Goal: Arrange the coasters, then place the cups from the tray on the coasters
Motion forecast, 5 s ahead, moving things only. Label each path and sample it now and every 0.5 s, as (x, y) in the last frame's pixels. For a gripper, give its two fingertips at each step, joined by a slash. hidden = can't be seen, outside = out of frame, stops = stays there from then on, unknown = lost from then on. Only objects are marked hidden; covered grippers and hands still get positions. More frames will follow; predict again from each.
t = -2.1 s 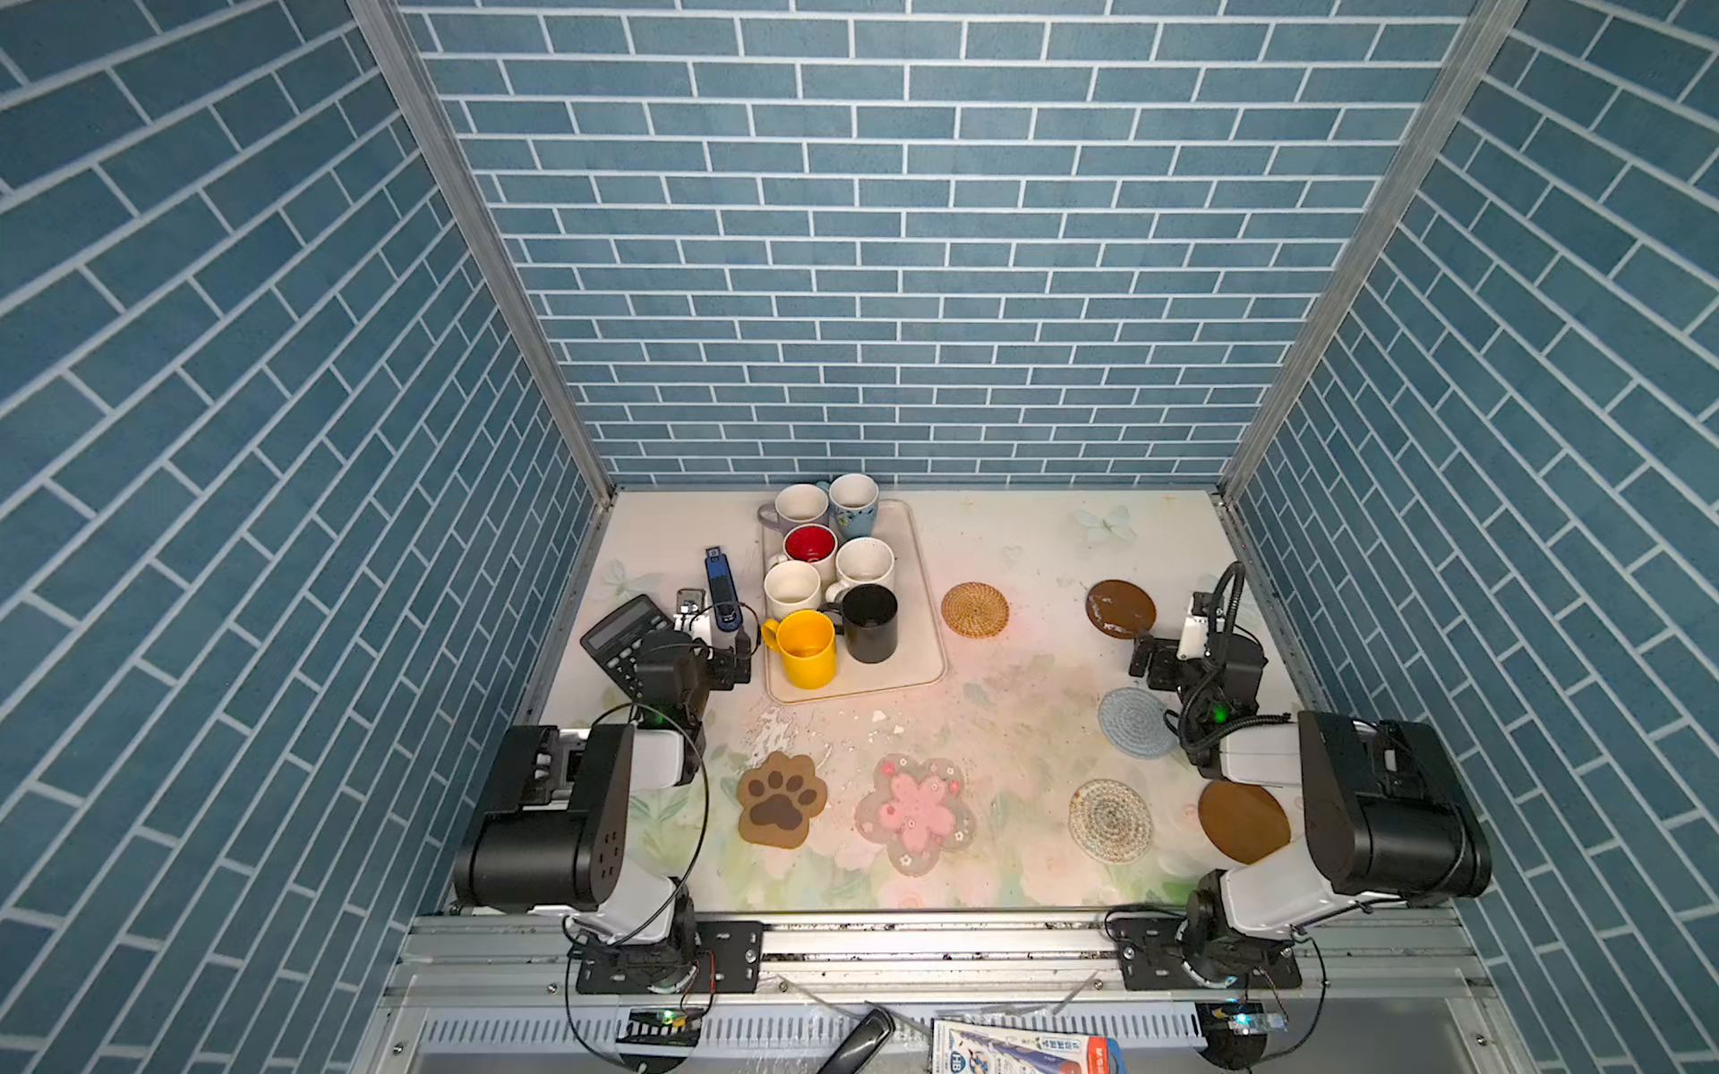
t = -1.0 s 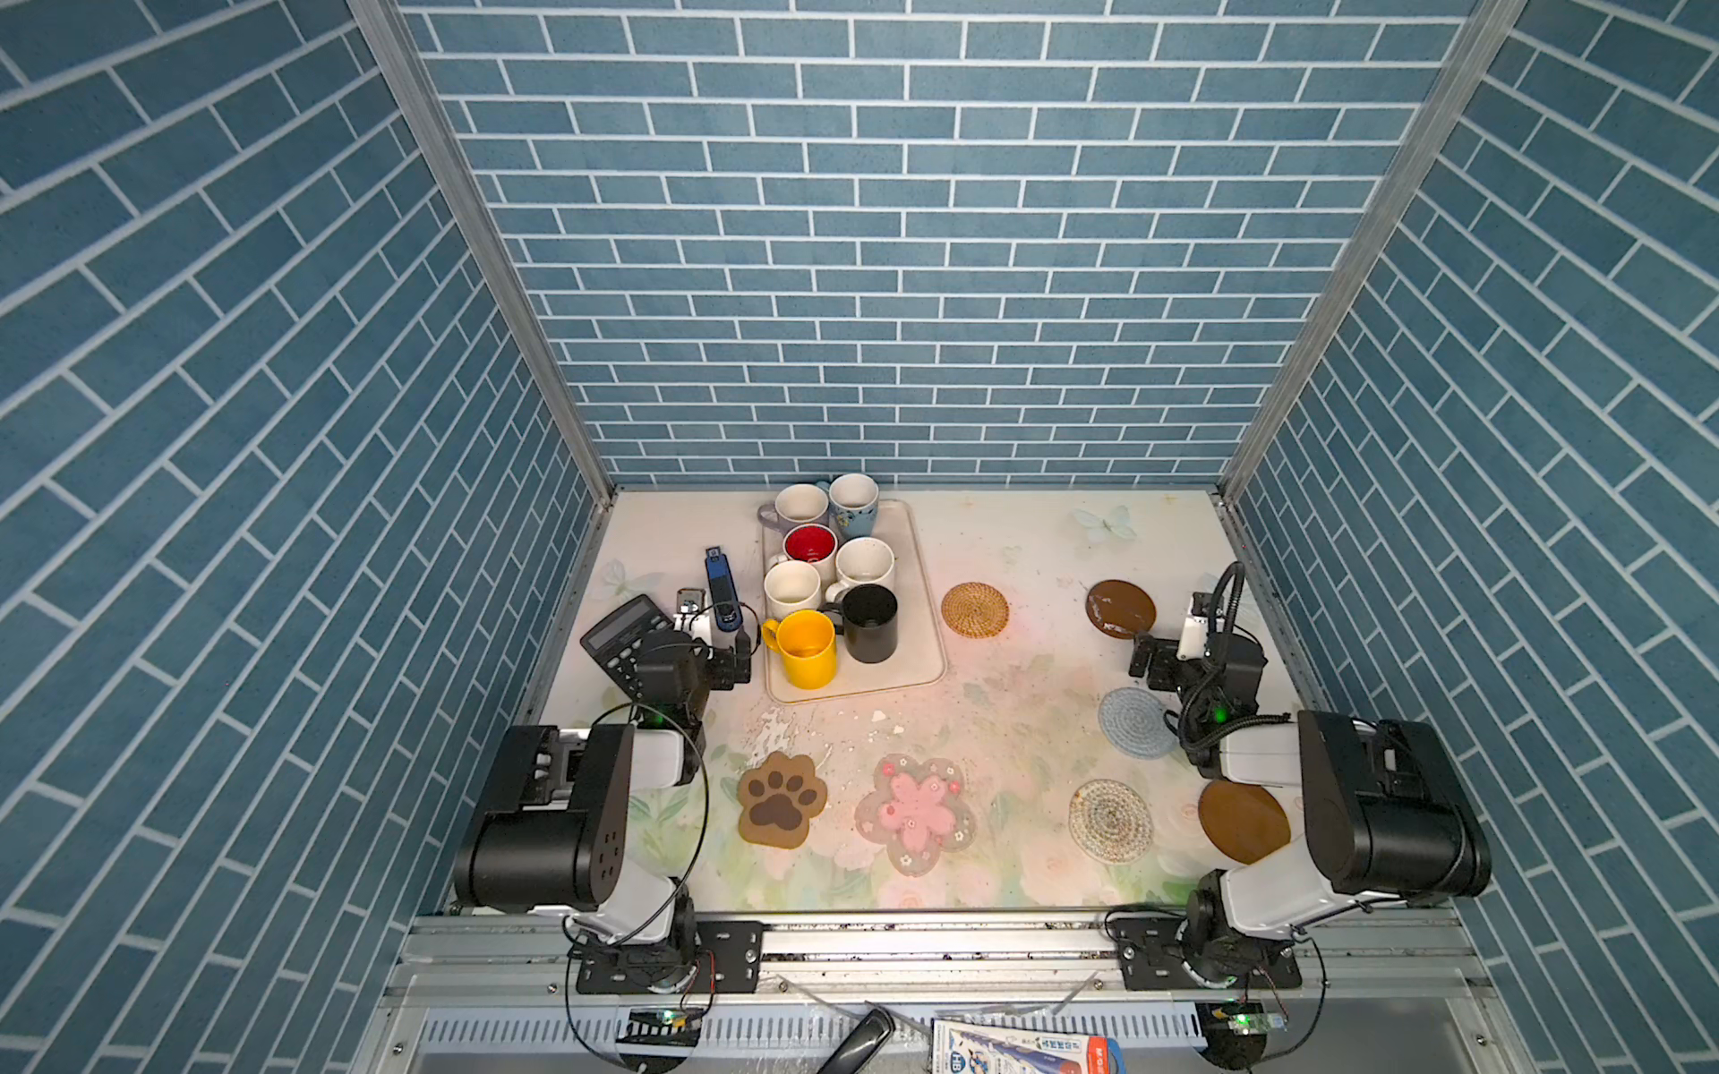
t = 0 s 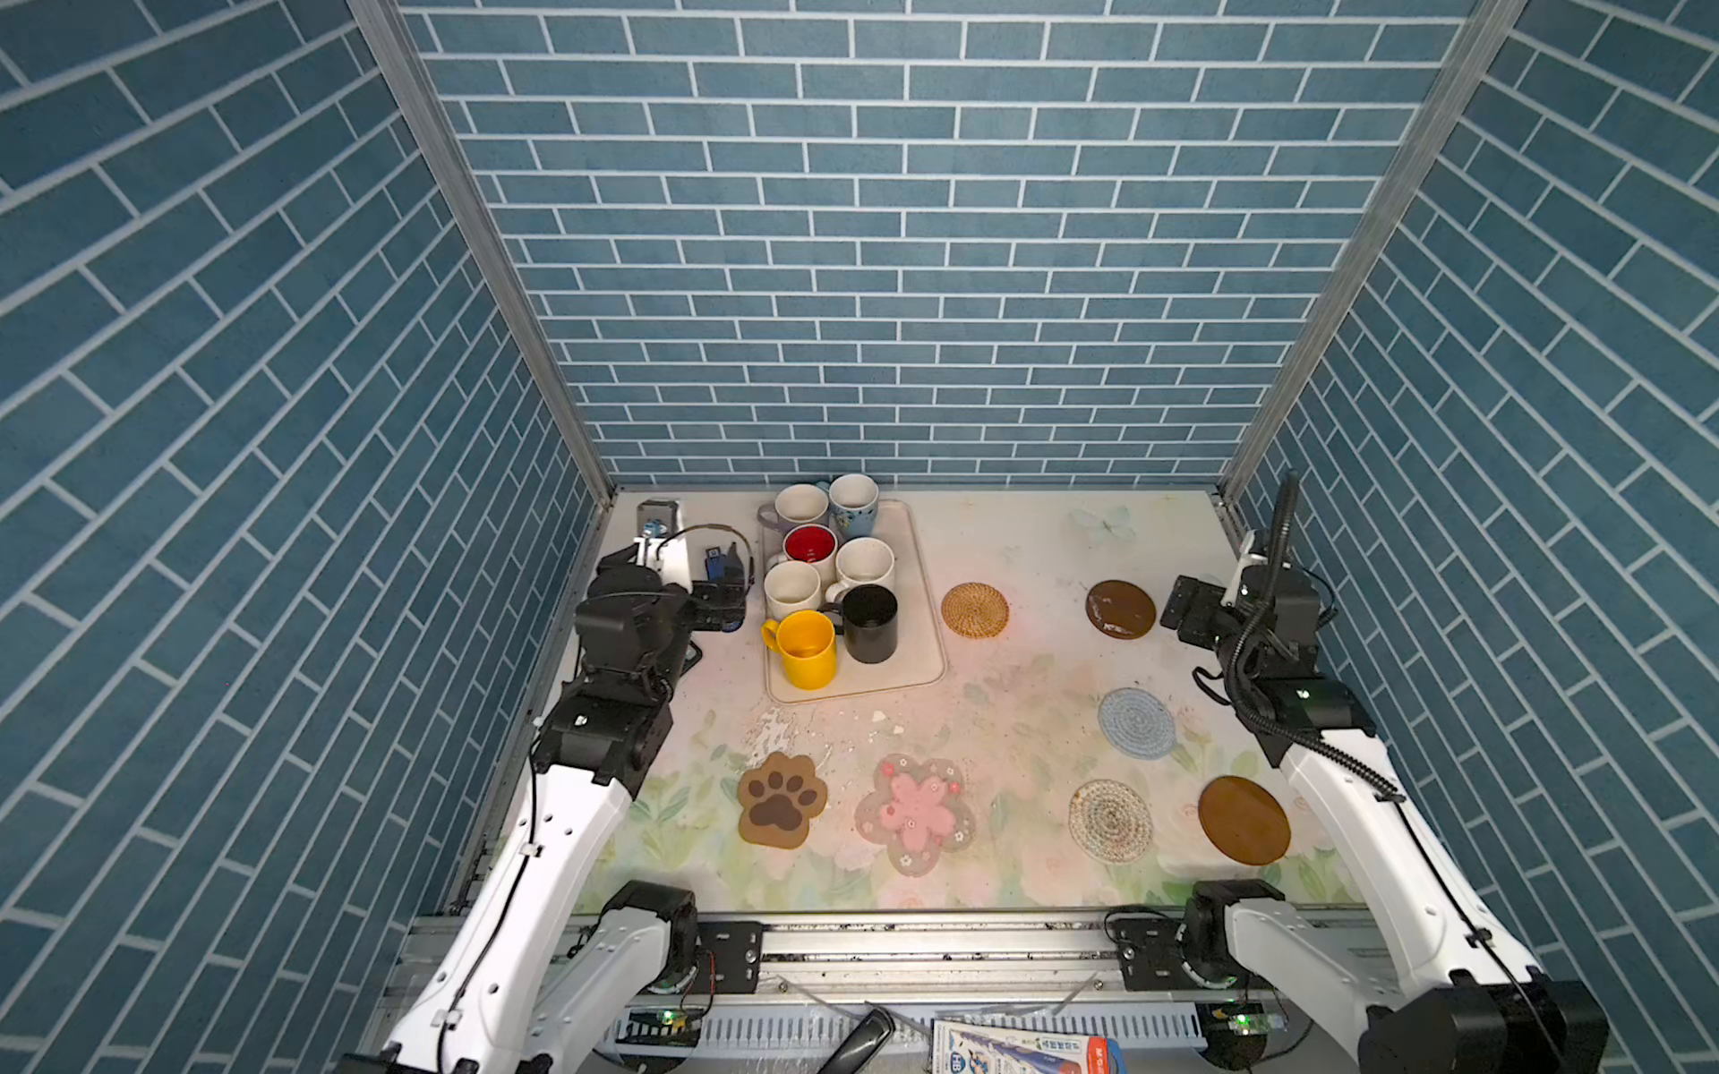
tan woven coaster: (975, 609) (975, 609) (975, 609) (975, 609) (987, 589) (1026, 557) (1042, 550) (1042, 550) (1042, 550) (1030, 550) (1012, 549)
robot's left gripper: (653, 544)/(736, 549) (772, 556)/(847, 567) (834, 539)/(902, 545) (837, 558)/(902, 567) (838, 559)/(903, 567) (835, 570)/(898, 578) (837, 570)/(899, 578) (842, 576)/(907, 584) (871, 590)/(938, 606) stops
robot's right gripper: (1178, 582)/(1248, 603) (1088, 621)/(1113, 626) (997, 589)/(998, 589) (974, 610)/(975, 610) (988, 583)/(989, 584) (1030, 550)/(1031, 550) (1040, 543)/(1042, 543) (1057, 514)/(1060, 515) (1084, 539)/(1085, 539) (1045, 540)/(1046, 541) (1001, 541)/(1002, 541)

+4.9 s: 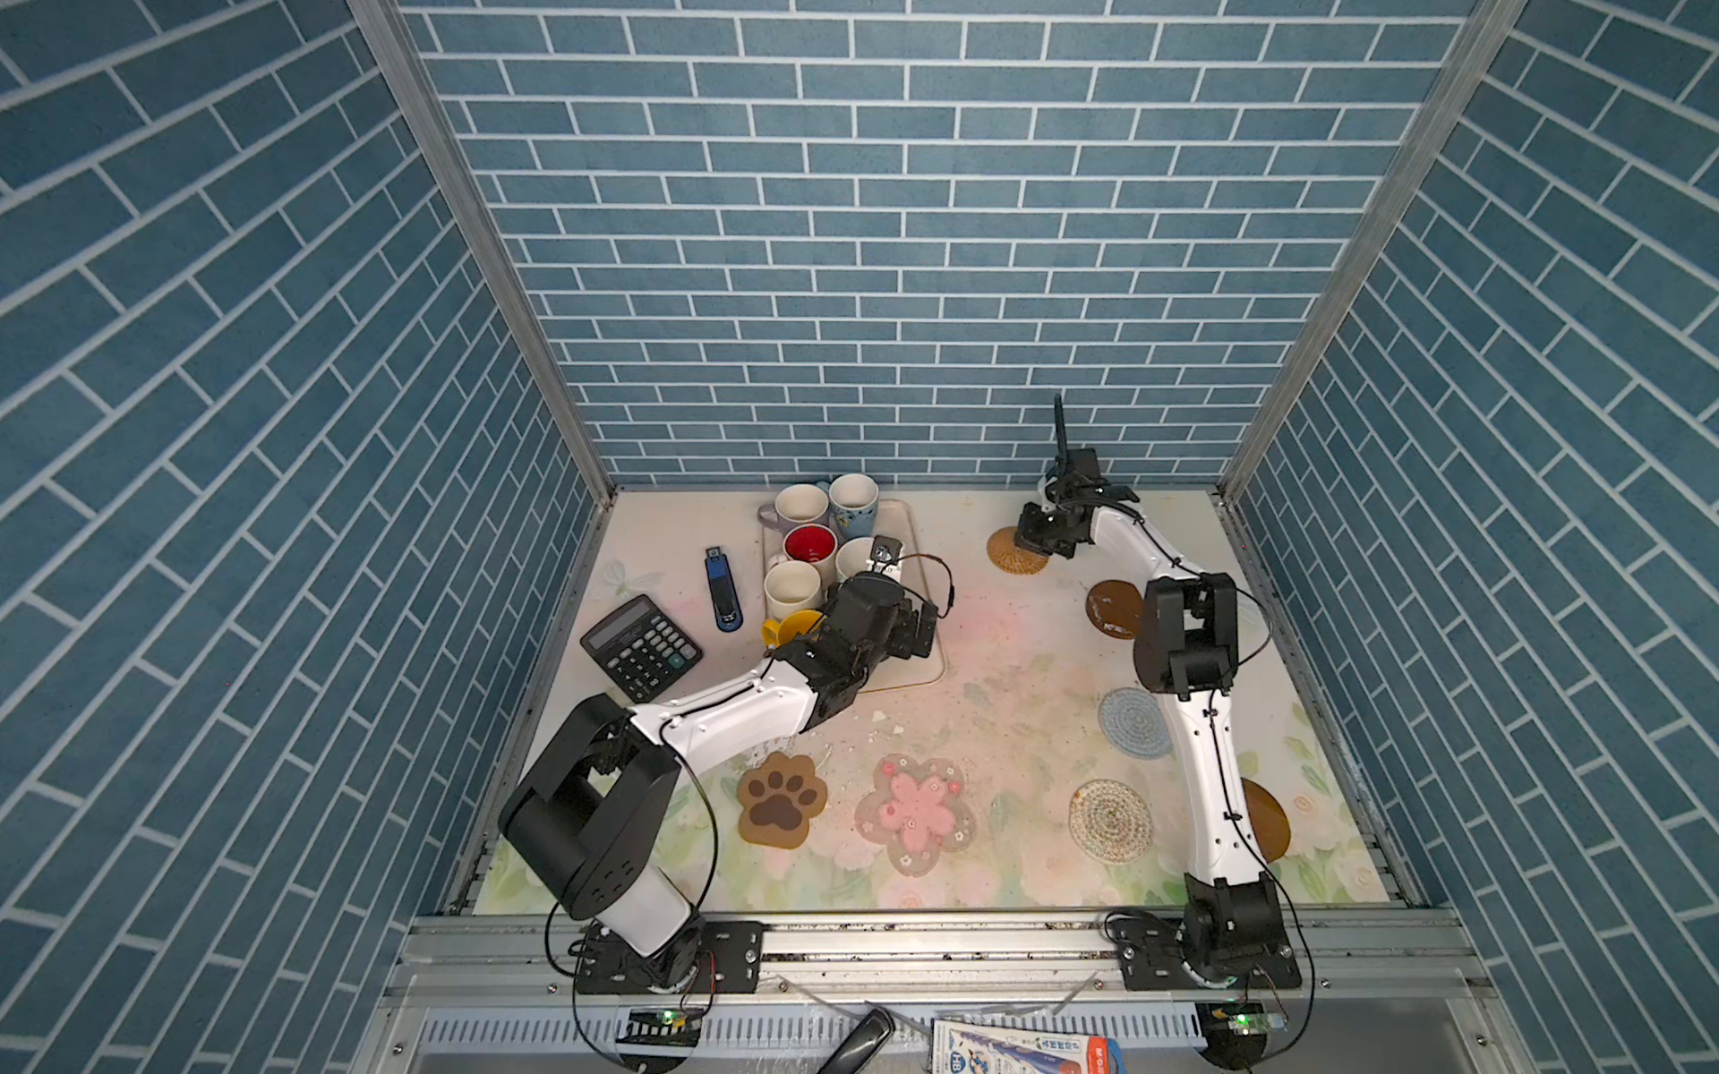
dark brown glossy coaster: (1120, 609) (1120, 609) (1120, 609) (1120, 609) (1120, 609) (1120, 609) (1119, 608) (1117, 607) (1090, 589) (1074, 581) (1065, 575)
robot's left gripper: (865, 589)/(929, 605) (864, 590)/(927, 606) (867, 584)/(932, 600) (871, 628)/(942, 651) (856, 693)/(925, 717) (902, 679)/(967, 701) (904, 663)/(969, 682) (899, 659)/(964, 677) (894, 656)/(957, 672) (890, 654)/(954, 668) (881, 665)/(944, 678)
robot's right gripper: (1012, 542)/(1014, 542) (988, 538)/(989, 538) (989, 464)/(1019, 476) (1071, 574)/(1128, 584) (1108, 651)/(1164, 668) (1127, 648)/(1149, 664) (1135, 637)/(1146, 649) (1135, 618)/(1146, 631) (1110, 597)/(1120, 611) (1088, 591)/(1100, 607) (1069, 588)/(1081, 605)

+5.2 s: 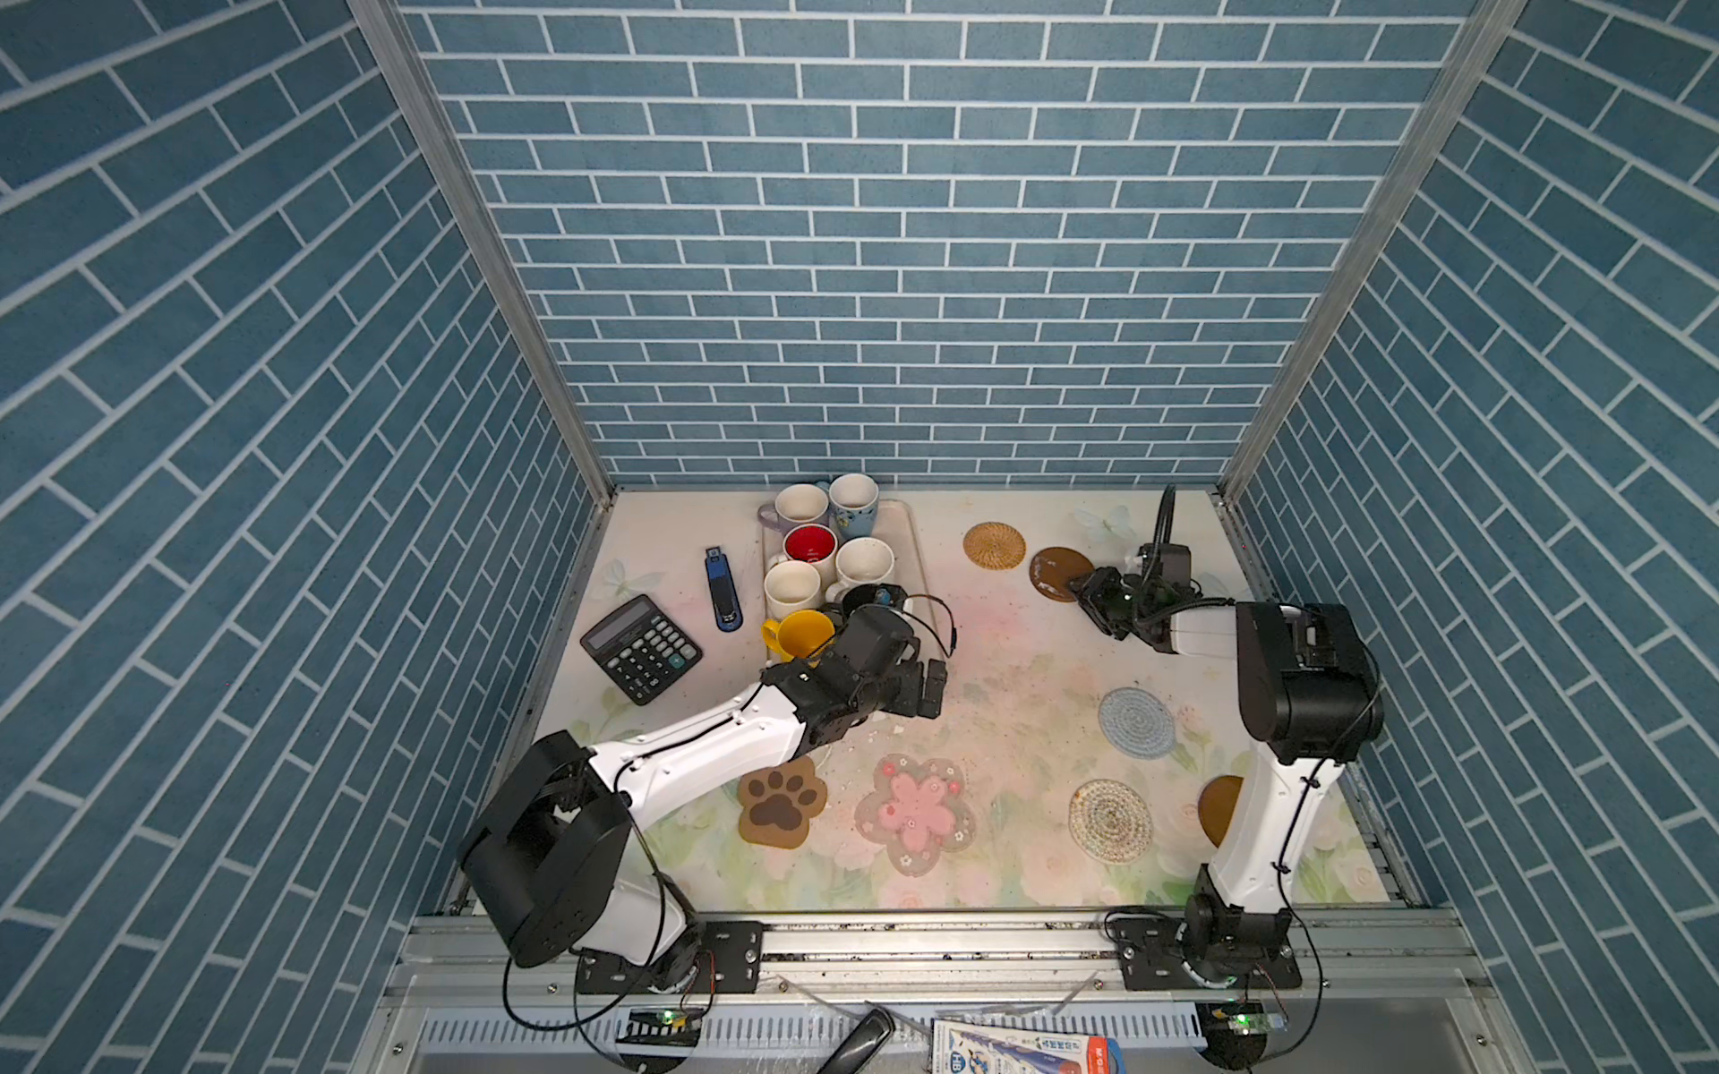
blue-gray round coaster: (1136, 722) (1136, 722) (1136, 722) (1136, 722) (1136, 722) (1136, 722) (1135, 719) (1131, 704) (1104, 681) (1042, 644) (1005, 615)
robot's left gripper: (881, 664)/(944, 677) (873, 665)/(937, 678) (866, 668)/(930, 680) (867, 670)/(930, 680) (858, 658)/(922, 667) (876, 682)/(942, 699) (888, 704)/(954, 725) (886, 711)/(952, 732) (890, 708)/(955, 729) (867, 700)/(933, 716) (851, 704)/(916, 719)
robot's right gripper: (1065, 584)/(1078, 602) (1053, 589)/(1067, 610) (1045, 577)/(1058, 600) (1055, 555)/(1066, 577) (1062, 551)/(1078, 573) (1108, 600)/(1129, 616) (1133, 725)/(1139, 729) (1137, 732)/(1139, 733) (1116, 691)/(1117, 691) (1044, 654)/(1045, 654) (1005, 622)/(1006, 622)

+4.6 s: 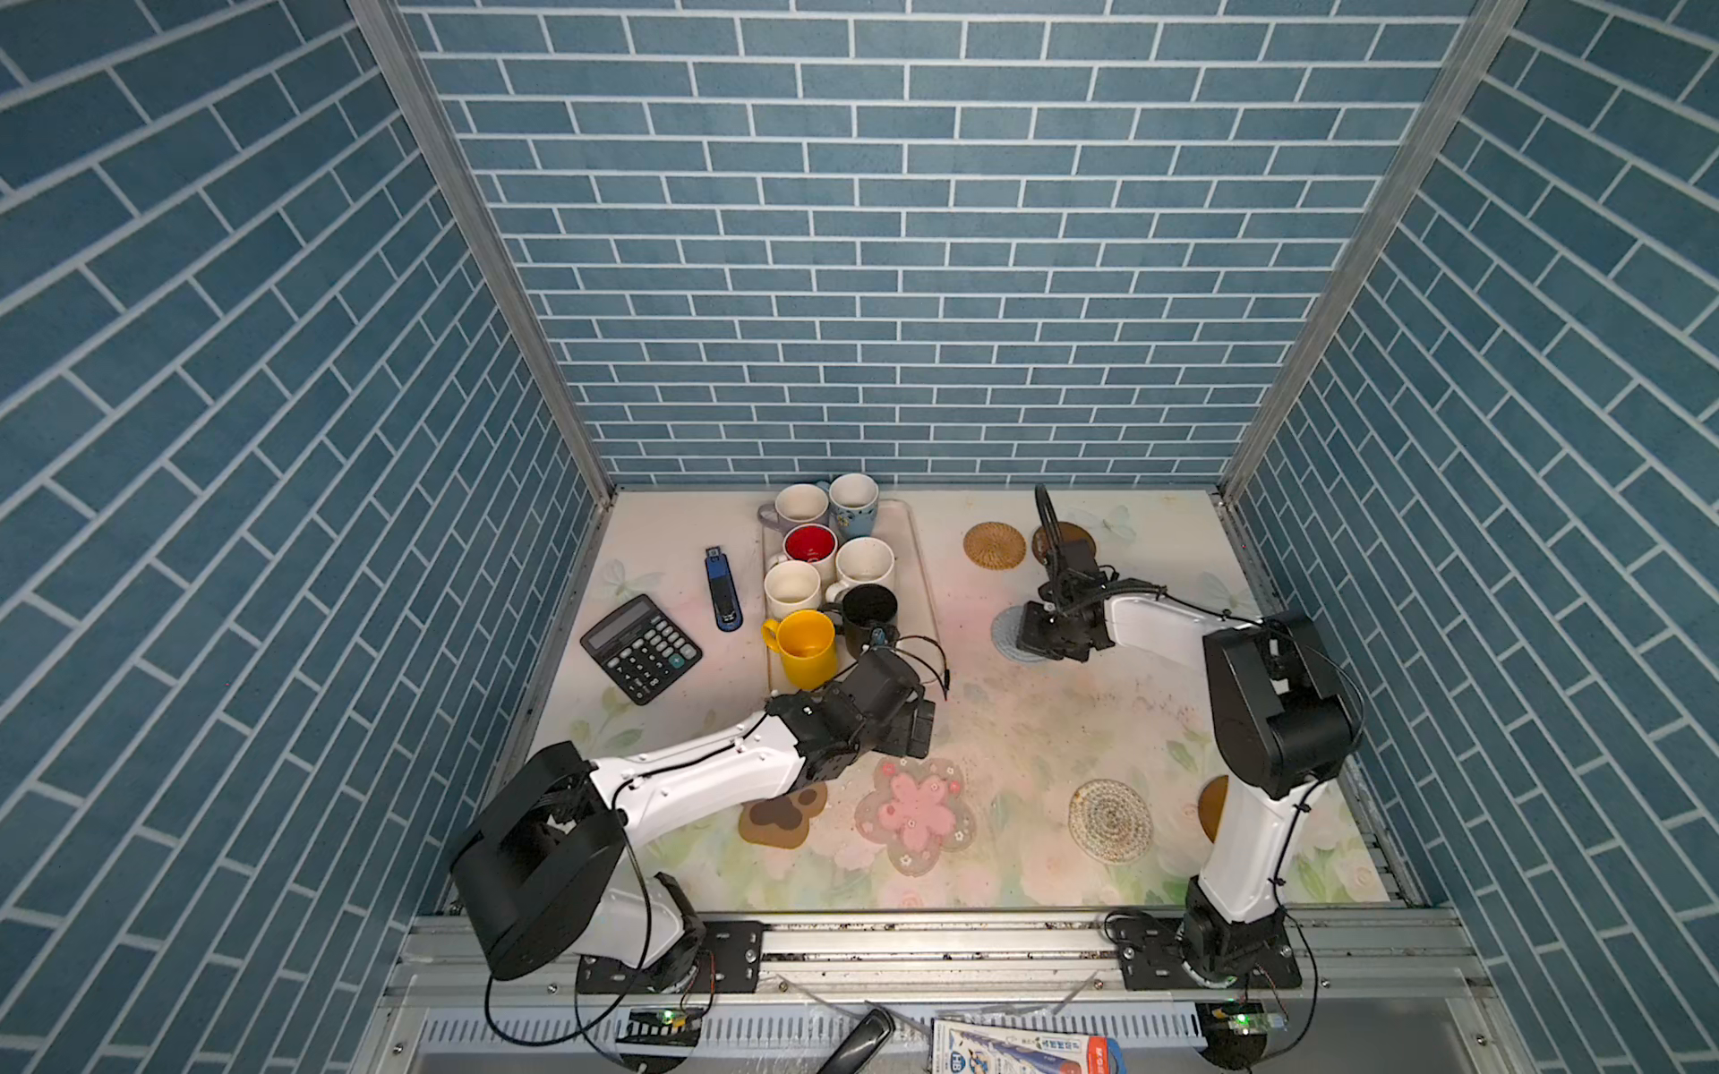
blue-gray round coaster: (1026, 634) (999, 609) stops
cream multicolor braided coaster: (1109, 819) (1109, 819) (1109, 819) (1109, 819) (1109, 819) (1109, 819) (1109, 819) (1113, 818) (1117, 796) (1109, 740) (1090, 678)
robot's left gripper: (861, 702)/(927, 717) (849, 703)/(914, 718) (831, 687)/(899, 695) (862, 670)/(919, 689) (983, 716)/(1012, 742) (1054, 753)/(1054, 753) (1088, 803)/(1089, 804) (1110, 827)/(1110, 828) (1119, 812)/(1120, 812) (1102, 734)/(1103, 734) (1090, 676)/(1090, 676)
robot's right gripper: (1026, 644)/(1027, 645) (1002, 618)/(1003, 618) (997, 613)/(998, 613) (992, 568)/(1016, 575) (1065, 621)/(1104, 639) (1144, 651)/(1178, 691) (1187, 653)/(1211, 703) (1206, 653)/(1226, 706) (1204, 653)/(1223, 706) (1195, 653)/(1213, 705) (1176, 653)/(1196, 704)

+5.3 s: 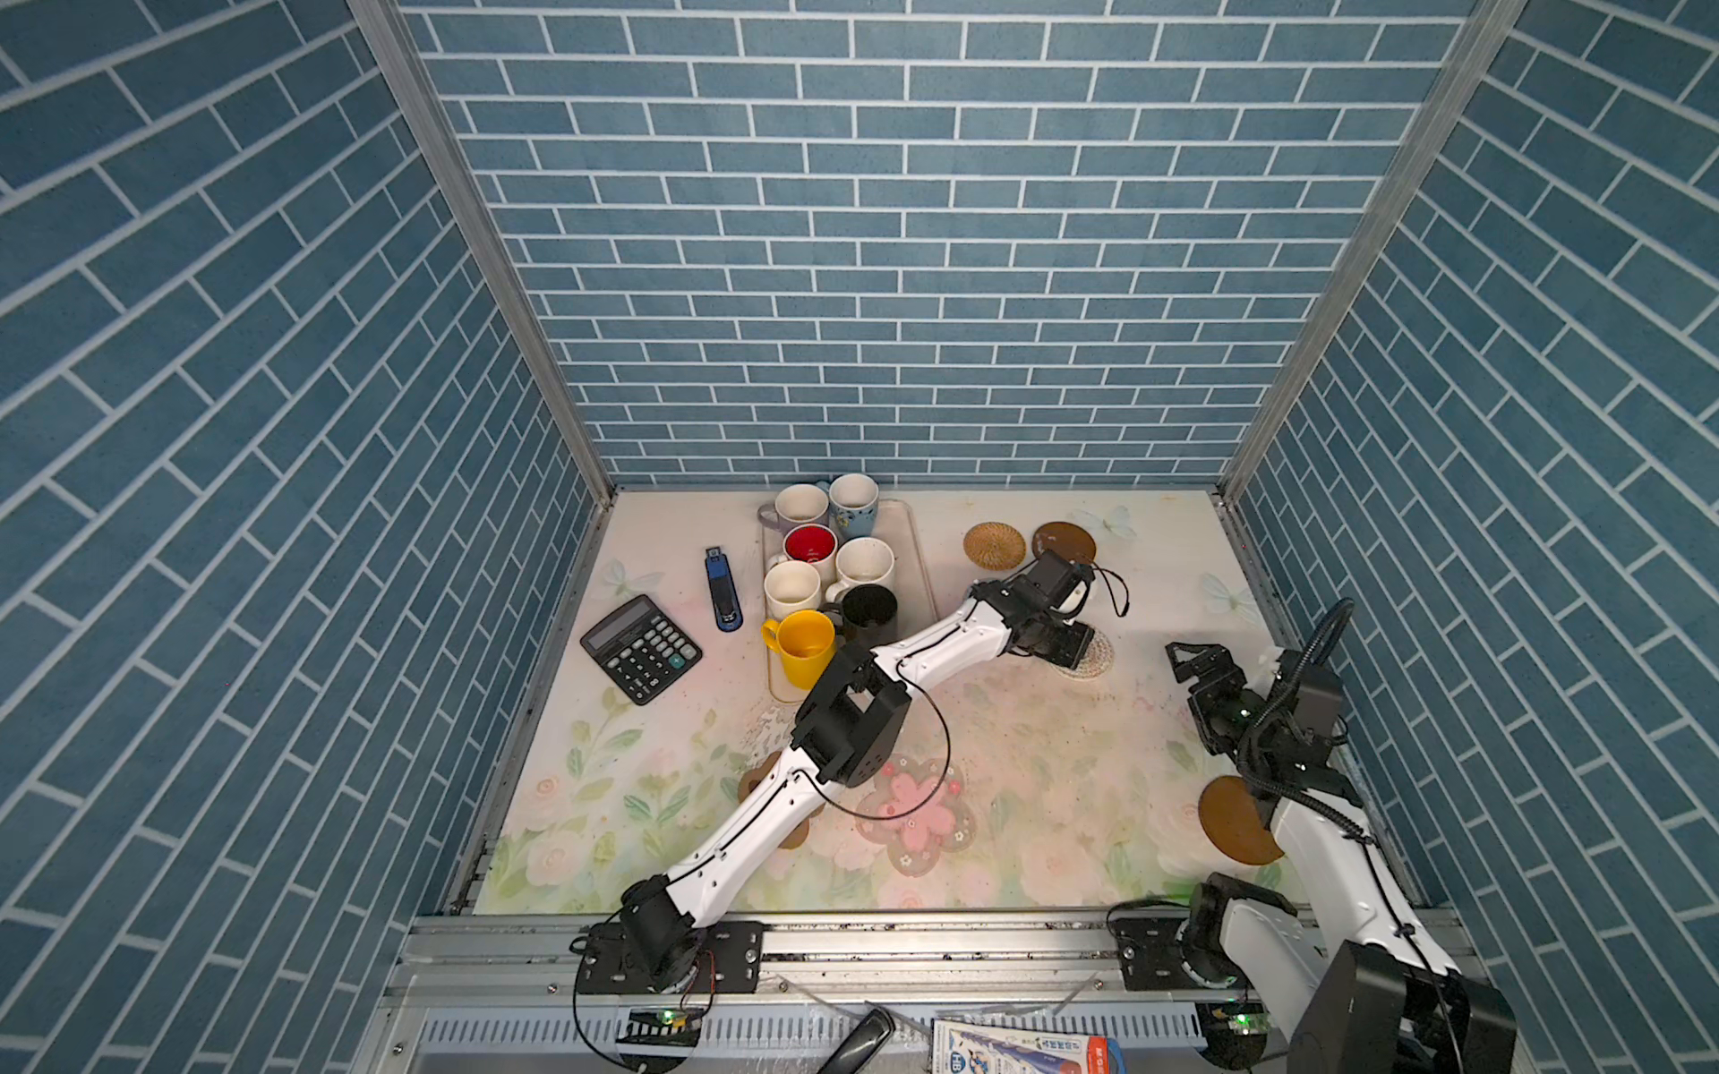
cream multicolor braided coaster: (1080, 652) (1073, 639) (1069, 631) (1069, 631) (1067, 628) (1066, 626) (1066, 626) (1066, 626) (1066, 626) (1066, 622) (1066, 607)
robot's left gripper: (1082, 653)/(1082, 653) (1073, 626)/(1074, 626) (1068, 615)/(1088, 616) (1048, 567)/(1098, 580) (934, 611)/(995, 626) (888, 633)/(948, 641) (859, 631)/(919, 634) (867, 623)/(926, 627) (886, 626)/(942, 635) (897, 623)/(951, 636) (904, 620)/(957, 636)
robot's right gripper: (1171, 647)/(1191, 697) (1164, 650)/(1183, 699) (1163, 644)/(1179, 681) (1132, 654)/(1136, 660) (1089, 626)/(1089, 627) (1065, 629)/(1066, 630) (1068, 611)/(1069, 612) (1072, 603)/(1073, 603) (1072, 609)/(1073, 610) (1065, 626)/(1066, 627) (1070, 601)/(1071, 602)

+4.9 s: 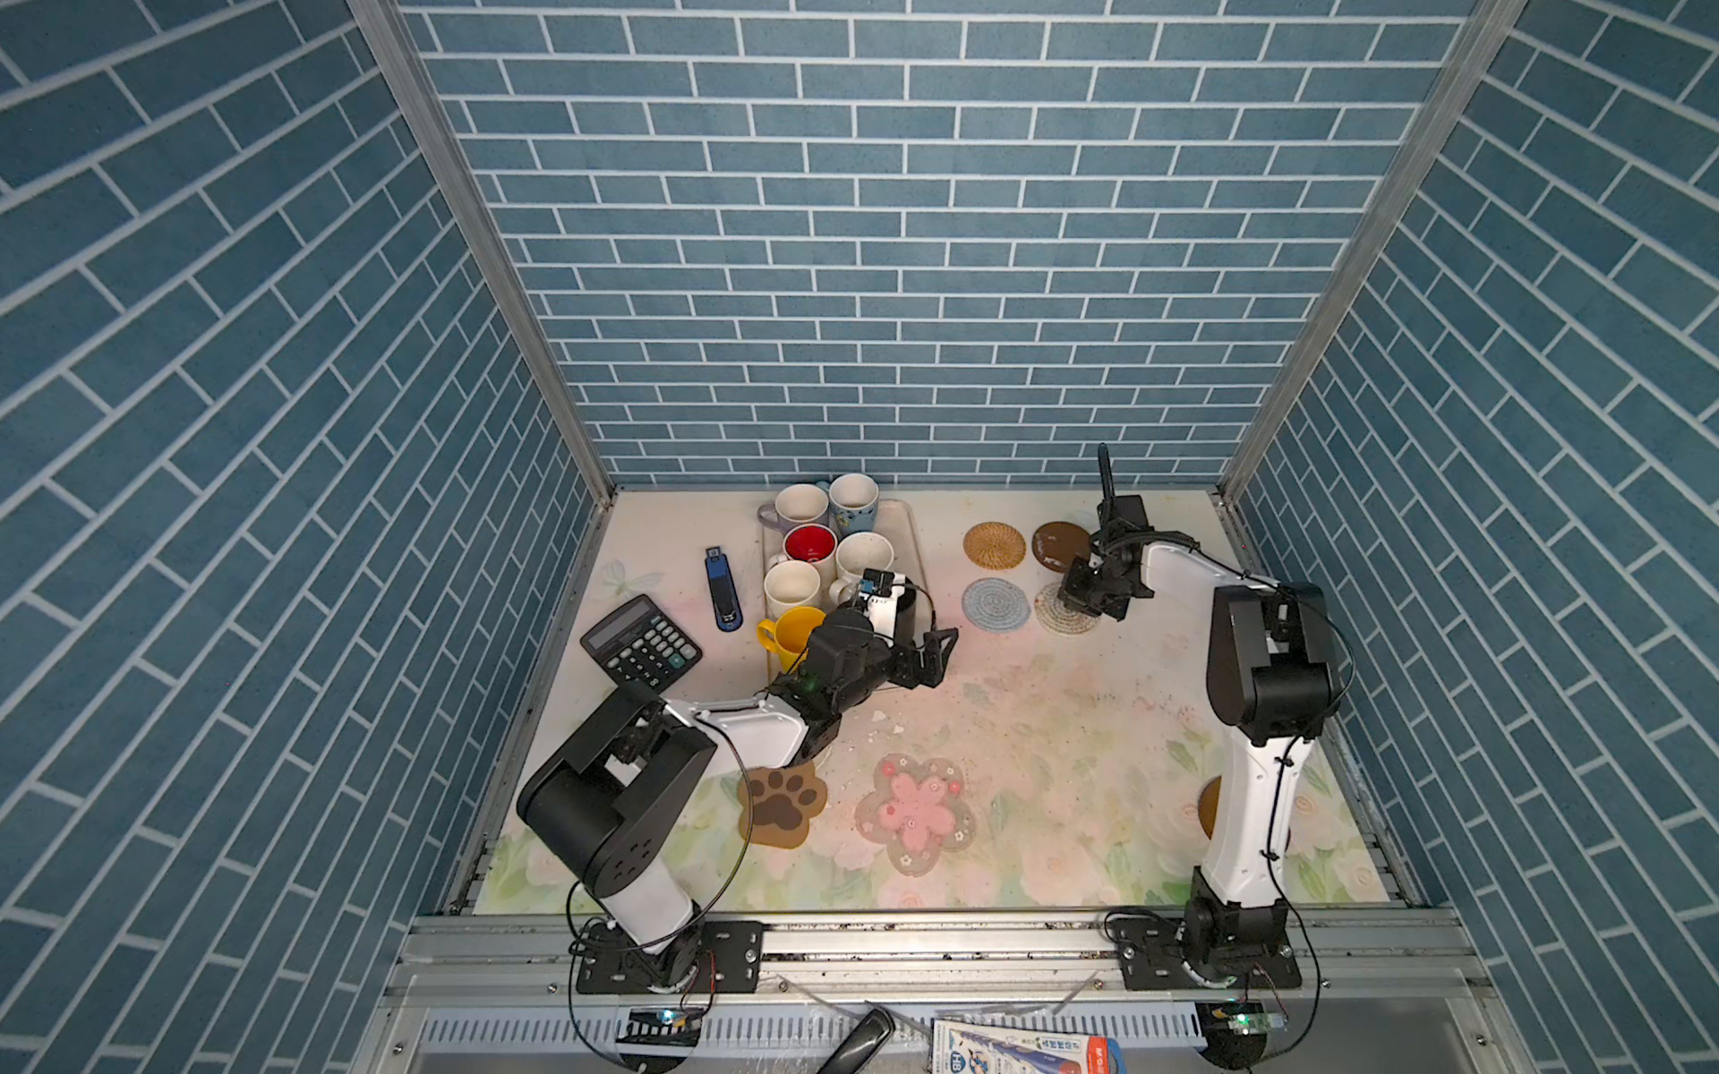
brown wooden coaster: (1244, 819) (1244, 819) (1244, 819) (1244, 819) (1244, 819) (1244, 819) (1242, 818) (1218, 791) (1166, 736) (1123, 697) (1096, 681)
robot's left gripper: (903, 620)/(957, 635) (916, 619)/(971, 638) (942, 627)/(999, 649) (967, 651)/(1022, 677) (974, 654)/(1028, 679) (977, 662)/(1031, 686) (981, 667)/(1034, 690) (980, 666)/(1033, 689) (964, 666)/(1019, 689) (950, 662)/(1006, 683) (948, 661)/(1004, 682)
robot's right gripper: (1068, 605)/(1069, 605) (1074, 604)/(1080, 606) (1124, 625)/(1165, 644) (1208, 722)/(1266, 781) (1249, 763)/(1283, 836) (1255, 770)/(1288, 843) (1257, 790)/(1289, 866) (1221, 767)/(1261, 828) (1154, 714)/(1203, 758) (1097, 666)/(1148, 697) (1068, 652)/(1118, 678)

